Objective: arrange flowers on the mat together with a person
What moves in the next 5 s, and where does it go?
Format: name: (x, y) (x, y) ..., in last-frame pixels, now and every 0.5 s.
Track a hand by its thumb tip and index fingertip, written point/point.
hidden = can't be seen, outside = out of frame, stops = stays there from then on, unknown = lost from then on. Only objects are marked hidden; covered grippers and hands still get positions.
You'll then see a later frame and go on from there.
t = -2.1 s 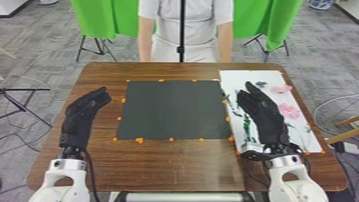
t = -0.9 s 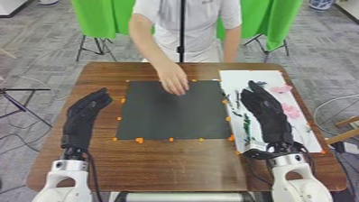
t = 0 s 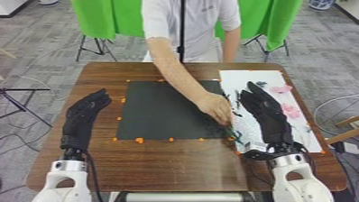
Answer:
green leafy sprig: (231, 130) (154, 94) (140, 121) stops
olive budded sprig: (294, 135) (294, 135) (294, 135) (294, 135) (294, 135) (294, 135) (294, 135) (294, 135) (294, 135) (290, 129) (282, 119)
right robot hand: (240, 99)/(249, 82) (238, 99)/(248, 82) (238, 99)/(247, 82) (238, 99)/(247, 82) (238, 98)/(247, 81) (250, 97)/(258, 82) (280, 97)/(285, 86) (301, 119)/(308, 111) (299, 137)/(309, 131) (293, 134)/(303, 130) (288, 123)/(297, 120)
person's hand: (231, 117)/(230, 126) (156, 85)/(153, 90) (146, 111)/(141, 116) (149, 105)/(144, 112) (151, 77)/(147, 87) (148, 46)/(144, 54) outside outside outside outside outside

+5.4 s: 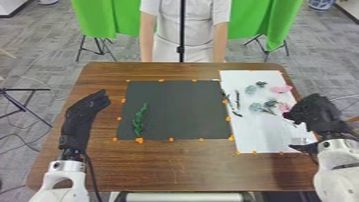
olive budded sprig: (277, 111) (236, 114) (195, 117) (170, 119) (169, 116) (167, 113) (169, 116) (171, 120) (171, 123) stops
right robot hand: (283, 115)/(291, 112) (243, 117)/(250, 113) (202, 119)/(209, 114) (175, 122)/(182, 117) (171, 122)/(178, 117) (172, 117)/(180, 111) (170, 119)/(178, 113) (168, 121)/(175, 115) (166, 121)/(176, 114) (180, 118)/(189, 111) (218, 112)/(221, 105)

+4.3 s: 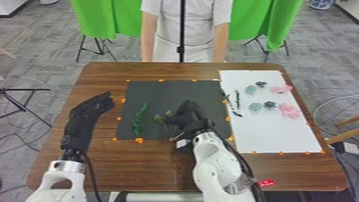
dark green forked sprig: (233, 103) (233, 103) (233, 103) (233, 103) (233, 103) (225, 108) (213, 117) (203, 123) stops
right robot hand: (164, 120)/(177, 113) (203, 114)/(208, 107) (238, 108)/(241, 99) (252, 104)/(265, 90) (253, 105)/(270, 91) (253, 106)/(269, 93) (253, 106)/(269, 94) (253, 107)/(268, 94) (251, 107)/(267, 93) (250, 107)/(265, 91) (250, 106)/(263, 92)
person's hand: outside outside outside (146, 48)/(142, 56) (194, 72)/(191, 81) (219, 97)/(216, 103) (208, 110)/(204, 113) (199, 120)/(194, 121) outside outside outside

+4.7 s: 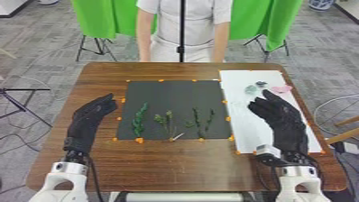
light teal flower: hidden hidden hidden (255, 107) (255, 108) (246, 106) (211, 86) (140, 97) (123, 112) (126, 112) (127, 114)
left robot hand: (117, 105)/(113, 94) (116, 105)/(113, 94) (116, 105)/(112, 94) (116, 105)/(112, 94) (114, 104)/(110, 93) (108, 103)/(104, 91) (77, 103)/(71, 91) (72, 108)/(65, 96) (76, 110)/(69, 98) (80, 111)/(73, 99) (81, 110)/(74, 98)
right robot hand: (249, 107)/(264, 91) (250, 106)/(263, 92) (252, 106)/(261, 93) (253, 107)/(259, 95) (252, 110)/(254, 102) (244, 109)/(245, 101) (212, 88)/(211, 79) (141, 98)/(137, 89) (123, 113)/(118, 105) (125, 114)/(121, 105) (126, 115)/(122, 104)

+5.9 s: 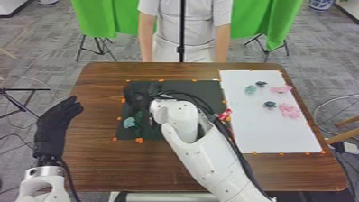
dark blue flower: (270, 104) hidden (270, 104) hidden hidden hidden hidden (237, 85) (164, 93) (145, 100) (144, 102)
left robot hand: (82, 108)/(76, 97) (90, 109)/(84, 97) (98, 108)/(93, 97) (102, 103)/(97, 92) (104, 102)/(99, 91) (103, 103)/(98, 92) (103, 104)/(98, 92) (101, 104)/(96, 93) (99, 102)/(94, 91) (95, 103)/(90, 92) (94, 104)/(88, 92)
right robot hand: (132, 112)/(126, 100) (204, 81)/(196, 70) (270, 72)/(259, 55) (261, 105)/(277, 91) (259, 108)/(273, 95) (260, 108)/(273, 96) (260, 108)/(274, 95) (261, 107)/(275, 95) (261, 106)/(275, 93) (260, 106)/(274, 94) (262, 109)/(275, 92)
person's hand: outside outside outside outside outside (192, 69)/(192, 76) (250, 81)/(258, 93) (241, 84)/(244, 90) (162, 89)/(162, 93) (143, 88)/(141, 92) outside

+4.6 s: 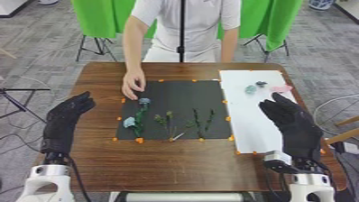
pink flower: hidden hidden hidden (289, 111) (289, 111) (290, 111) (287, 112) (274, 98) (199, 89) (183, 100) (168, 111)
right robot hand: (260, 106)/(274, 94) (262, 109)/(276, 92) (270, 109)/(283, 90) (286, 103)/(297, 89) (291, 103)/(302, 92) (288, 110)/(298, 99) (288, 114)/(292, 106) (276, 102)/(279, 93) (205, 89)/(204, 80) (189, 99)/(186, 89) (172, 109)/(168, 99)

